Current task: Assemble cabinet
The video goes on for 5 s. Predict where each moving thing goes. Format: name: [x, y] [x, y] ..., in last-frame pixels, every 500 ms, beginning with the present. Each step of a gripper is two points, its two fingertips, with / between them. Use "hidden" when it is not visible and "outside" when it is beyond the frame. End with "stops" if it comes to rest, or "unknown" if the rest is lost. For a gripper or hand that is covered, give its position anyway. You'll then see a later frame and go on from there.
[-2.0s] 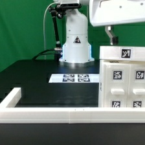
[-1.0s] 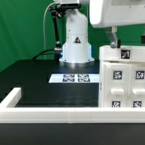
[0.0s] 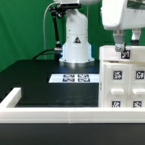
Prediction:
white cabinet top: [127, 54] [124, 54] [124, 55] [126, 54] [128, 54] [129, 54] [129, 54] [129, 54] [129, 55] [126, 56] [126, 56]
white cabinet body with doors: [127, 88] [125, 88] [124, 88] [125, 88] [126, 87] [127, 87] [128, 87] [128, 87] [127, 87] [126, 88] [126, 88]
gripper: [122, 50]/[133, 47] [123, 50]/[132, 48] [119, 50]/[133, 48] [116, 50]/[137, 49] [115, 50]/[140, 49] [117, 49]/[140, 48] [119, 49]/[137, 48] [125, 48]/[132, 49] [129, 48]/[129, 50] [132, 44]/[135, 46] [129, 44]/[143, 45]

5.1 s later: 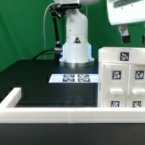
gripper: [128, 43]/outside [123, 43]/outside [120, 44]/outside [118, 45]/outside [121, 46]/outside [125, 47]/[138, 45] [125, 50]/[134, 47] [124, 52]/[133, 49] [124, 52]/[133, 50] [120, 51]/[136, 50] [117, 51]/[140, 50]

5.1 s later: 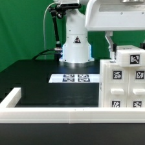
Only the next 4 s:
white cabinet top: [128, 56] [127, 56] [127, 56] [127, 56] [127, 56] [128, 56] [127, 56] [125, 56] [124, 56]
white cabinet body with doors: [127, 88] [127, 88] [127, 88] [127, 88] [127, 88] [127, 88] [125, 88] [124, 87] [123, 87]
gripper: [116, 51]/[140, 51] [115, 51]/[140, 51] [115, 50]/[139, 51] [117, 50]/[135, 51] [119, 50]/[131, 51] [123, 50]/[128, 52] [126, 48]/[124, 50] [127, 48]/[125, 51] [128, 49]/[126, 52]

